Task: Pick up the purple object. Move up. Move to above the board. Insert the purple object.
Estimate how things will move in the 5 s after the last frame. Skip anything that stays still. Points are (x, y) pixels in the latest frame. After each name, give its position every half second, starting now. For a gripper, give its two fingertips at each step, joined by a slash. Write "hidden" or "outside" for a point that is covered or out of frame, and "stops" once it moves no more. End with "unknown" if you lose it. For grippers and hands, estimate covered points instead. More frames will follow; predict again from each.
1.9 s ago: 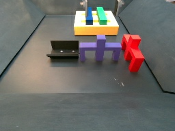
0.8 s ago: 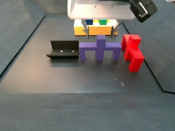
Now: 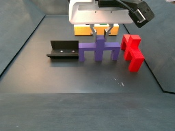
purple three-legged block: (100, 48) (100, 47) (100, 46) (100, 43) (102, 24) (104, 6) hidden hidden hidden hidden hidden
gripper: (94, 40)/(104, 40) (95, 39)/(105, 38) (94, 38)/(104, 38) (94, 39)/(104, 39) (94, 21)/(105, 20) outside outside outside outside outside outside

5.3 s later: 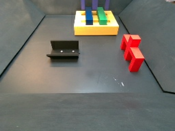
purple three-legged block: (95, 2) (95, 2) (96, 2) (95, 3) (95, 3) (94, 5) (94, 6) (95, 6) (95, 7) stops
gripper: outside outside outside outside outside outside outside outside outside outside (90, 1)/(97, 1)

